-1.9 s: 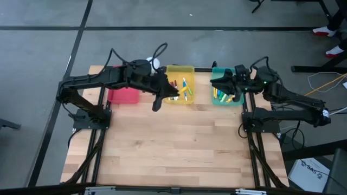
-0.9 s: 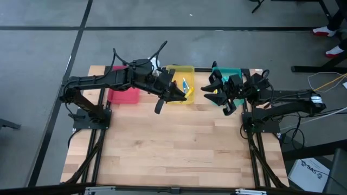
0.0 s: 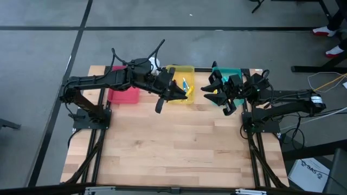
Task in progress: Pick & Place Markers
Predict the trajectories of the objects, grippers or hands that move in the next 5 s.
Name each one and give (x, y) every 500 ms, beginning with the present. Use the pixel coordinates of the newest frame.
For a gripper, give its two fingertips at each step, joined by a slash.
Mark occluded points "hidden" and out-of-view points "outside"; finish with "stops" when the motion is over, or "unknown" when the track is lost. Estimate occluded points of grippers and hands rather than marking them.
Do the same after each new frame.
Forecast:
yellow marker: (188, 93) (188, 93) (186, 93) (186, 94) (186, 97) (186, 88) (187, 88) (187, 87) (187, 87) (187, 87) (177, 82)
robot's left gripper: (188, 96)/(187, 97) (188, 95)/(187, 96) (186, 94)/(185, 96) (185, 96)/(185, 97) (184, 100)/(184, 101) (185, 90)/(185, 91) (186, 90)/(186, 91) (186, 89)/(186, 90) (186, 89)/(186, 90) (186, 89)/(186, 90) (177, 84)/(177, 85)
robot's right gripper: (203, 95)/(201, 89) (203, 96)/(201, 89) (203, 95)/(201, 89) (203, 96)/(201, 90) (203, 99)/(200, 93) (198, 92)/(197, 87) (192, 90)/(192, 83) (194, 89)/(194, 79) (195, 87)/(195, 77) (187, 88)/(187, 77) (188, 87)/(187, 77)

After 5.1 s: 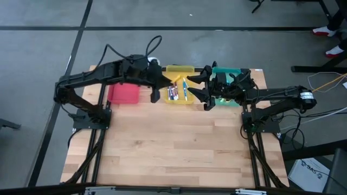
yellow marker: (175, 81) (155, 74) (135, 67) (132, 72) (130, 77) (128, 83) (129, 88) stops
robot's left gripper: (173, 83)/(173, 84) (154, 78)/(154, 78) (134, 69)/(135, 69) (128, 71)/(129, 71) (127, 79)/(128, 79) (128, 84)/(128, 84) (127, 84)/(129, 84) (129, 84)/(131, 85) (139, 79)/(141, 80) (154, 74)/(156, 76) (169, 75)/(170, 77)
robot's right gripper: (188, 87)/(187, 77) (185, 90)/(185, 80) (185, 90)/(185, 80) (185, 90)/(185, 80) (185, 90)/(185, 81) (185, 91)/(185, 81) (185, 91)/(184, 81) (184, 91)/(184, 81) (189, 93)/(188, 83) (199, 94)/(198, 89) (210, 91)/(210, 91)

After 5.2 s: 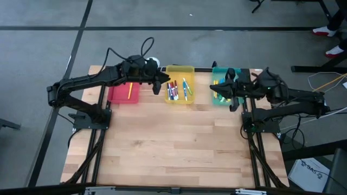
robot's right gripper: (210, 87)/(210, 87) (208, 78)/(208, 78) (216, 66)/(216, 65) (222, 70)/(222, 70) (224, 73)/(224, 73) (221, 80)/(221, 80) (220, 83)/(220, 83) (218, 82)/(218, 82) (219, 81)/(219, 81) (218, 83)/(218, 83) (217, 84)/(218, 84)

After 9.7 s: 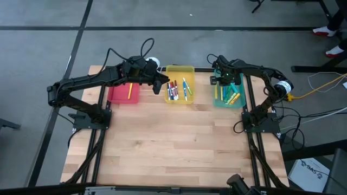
yellow marker: (222, 91) (220, 86) (213, 75) (202, 72) (193, 76) (185, 82) (175, 84) (171, 86) (171, 87) (171, 87) (167, 83)
robot's left gripper: (169, 78)/(170, 80) (169, 78)/(170, 80) (171, 76)/(172, 78) (175, 78)/(176, 81) (177, 78)/(177, 83) (177, 81)/(177, 87) (178, 85)/(177, 91) (178, 88)/(177, 94) (177, 91)/(177, 92) (177, 92)/(177, 92) (175, 87)/(175, 87)
robot's right gripper: (222, 85)/(222, 85) (222, 80)/(222, 80) (216, 70)/(216, 70) (205, 65)/(205, 65) (200, 68)/(200, 68) (188, 76)/(188, 76) (178, 79)/(178, 79) (173, 80)/(173, 80) (173, 80)/(173, 80) (173, 82)/(173, 81) (176, 80)/(178, 74)

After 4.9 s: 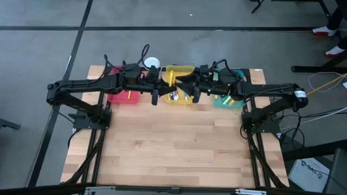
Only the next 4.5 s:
yellow marker: (170, 84) (154, 77) (139, 71) (131, 68) (126, 72) (123, 80) (122, 85) (123, 86) (124, 88) (125, 90)
robot's left gripper: (176, 89)/(177, 89) (162, 79)/(162, 80) (144, 74)/(144, 74) (134, 71)/(134, 71) (129, 75)/(130, 76) (125, 84)/(126, 84) (125, 85)/(126, 86) (124, 87)/(125, 88) (125, 88)/(126, 88) (127, 91)/(131, 92)
robot's right gripper: (174, 83)/(175, 77) (182, 77)/(184, 72) (184, 78)/(186, 73) (183, 81)/(185, 76) (183, 86)/(185, 79) (184, 91)/(186, 85) stops

